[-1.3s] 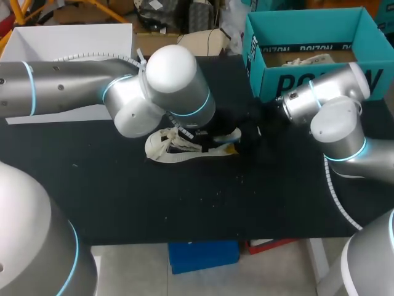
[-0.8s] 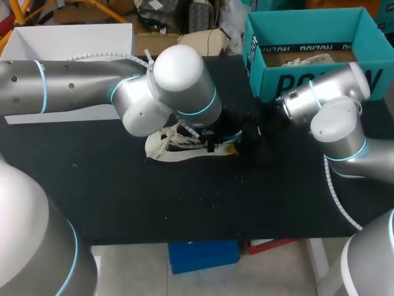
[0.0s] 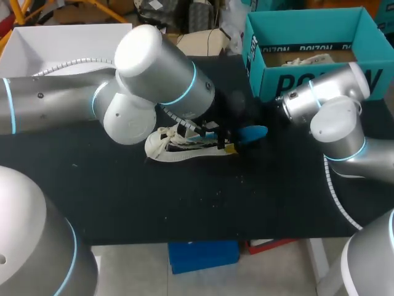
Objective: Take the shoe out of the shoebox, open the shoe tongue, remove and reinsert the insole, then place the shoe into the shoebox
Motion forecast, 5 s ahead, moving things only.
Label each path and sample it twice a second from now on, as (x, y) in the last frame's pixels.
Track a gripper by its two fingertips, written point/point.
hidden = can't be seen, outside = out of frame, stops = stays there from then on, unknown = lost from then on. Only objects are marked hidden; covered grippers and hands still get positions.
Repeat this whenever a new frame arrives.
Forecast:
blue and white insole: (222, 137) (222, 125) (222, 112) (226, 99) (250, 81) (270, 67) (274, 64) stops
robot's left gripper: (243, 138)/(243, 140) (246, 123)/(246, 125) (238, 104)/(239, 106) (235, 78)/(236, 79) (251, 56)/(251, 57) (271, 42)/(271, 42) (281, 30)/(281, 32) (280, 32)/(280, 34) (277, 34)/(277, 35) stops
robot's right gripper: (224, 150)/(222, 132) (224, 150)/(222, 132) (224, 150)/(222, 132) (224, 150)/(222, 132) (224, 150)/(222, 132) (224, 150)/(222, 132) (224, 150)/(222, 132) (224, 150)/(222, 132) (226, 150)/(224, 130) (233, 143)/(229, 120) (229, 146)/(224, 122)

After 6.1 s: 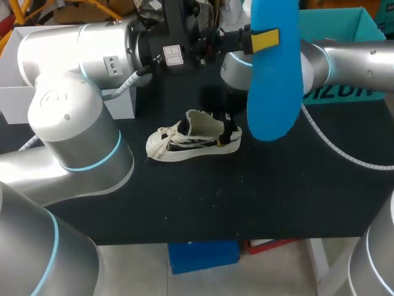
white and black canvas shoe: (193, 138) (193, 138) (193, 138) (193, 138) (193, 138) (193, 138) (193, 138) (193, 138) (193, 138) (202, 126) (212, 110)
robot's right gripper: (218, 146)/(213, 124) (219, 146)/(215, 124) (228, 148)/(226, 127) (230, 149)/(228, 128) (236, 138)/(231, 117) (217, 131)/(211, 107) (206, 135)/(197, 112) (197, 136)/(189, 118) (197, 129)/(196, 127) (197, 128)/(197, 127) (213, 101)/(213, 100)

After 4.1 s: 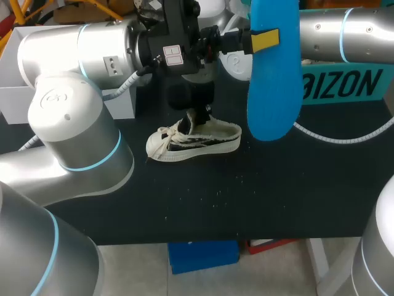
white and black canvas shoe: (193, 138) (204, 123) (214, 107) (211, 111) (209, 116) (212, 117) (215, 124) stops
robot's right gripper: (197, 128)/(197, 128) (197, 128)/(197, 127) (218, 96)/(219, 96) (220, 106)/(220, 106) (218, 111)/(219, 111) (223, 114)/(224, 114) (217, 117)/(227, 117) (207, 97)/(236, 102) (217, 91)/(243, 100) (229, 79)/(247, 97) (238, 77)/(246, 99)

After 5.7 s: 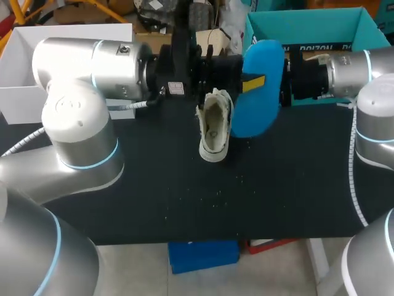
blue and white insole: (259, 89) (249, 93) (250, 114) (226, 136) (223, 144) (224, 152) (214, 149) (212, 129) (213, 116) (217, 110) (219, 108)
robot's left gripper: (265, 76)/(264, 79) (254, 80)/(254, 83) (259, 98)/(258, 101) (228, 138)/(227, 141) (226, 145)/(226, 147) (228, 164)/(228, 167) (215, 169)/(215, 171) (209, 151)/(209, 152) (214, 131)/(214, 132) (219, 127)/(219, 128) (218, 127)/(218, 128)
robot's right gripper: (241, 78)/(245, 100) (241, 78)/(245, 100) (240, 78)/(245, 100) (241, 78)/(245, 100) (241, 78)/(245, 100) (241, 78)/(245, 100) (241, 78)/(245, 100) (241, 78)/(245, 100) (241, 78)/(245, 100) (241, 78)/(245, 100) (232, 91)/(235, 111)

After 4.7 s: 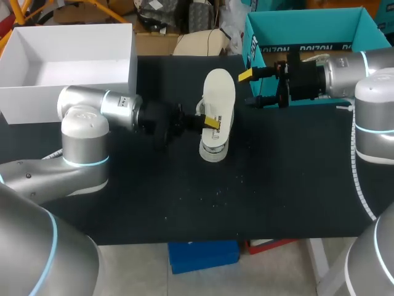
robot's left gripper: (219, 127)/(218, 128) (219, 127)/(218, 128) (218, 127)/(218, 128) (218, 126)/(217, 130) (206, 115)/(194, 134) (221, 102)/(199, 121) (233, 109)/(203, 123) (234, 110)/(201, 120) (236, 95)/(202, 102) (229, 69)/(197, 76) (231, 52)/(201, 58)
robot's right gripper: (239, 79)/(243, 100) (226, 98)/(229, 113) (221, 99)/(223, 107) (217, 101)/(218, 102) stops

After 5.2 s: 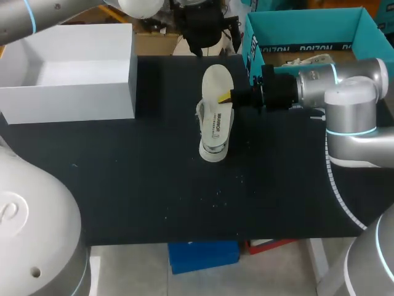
robot's left gripper: (236, 51)/(205, 56) (237, 73)/(204, 78) (231, 103)/(197, 110) (227, 113)/(195, 123) (209, 111)/(185, 127) (200, 109)/(189, 129) (184, 111)/(190, 130) (180, 113)/(187, 130) (193, 113)/(197, 129) (214, 106)/(215, 113) (219, 109)/(219, 113)

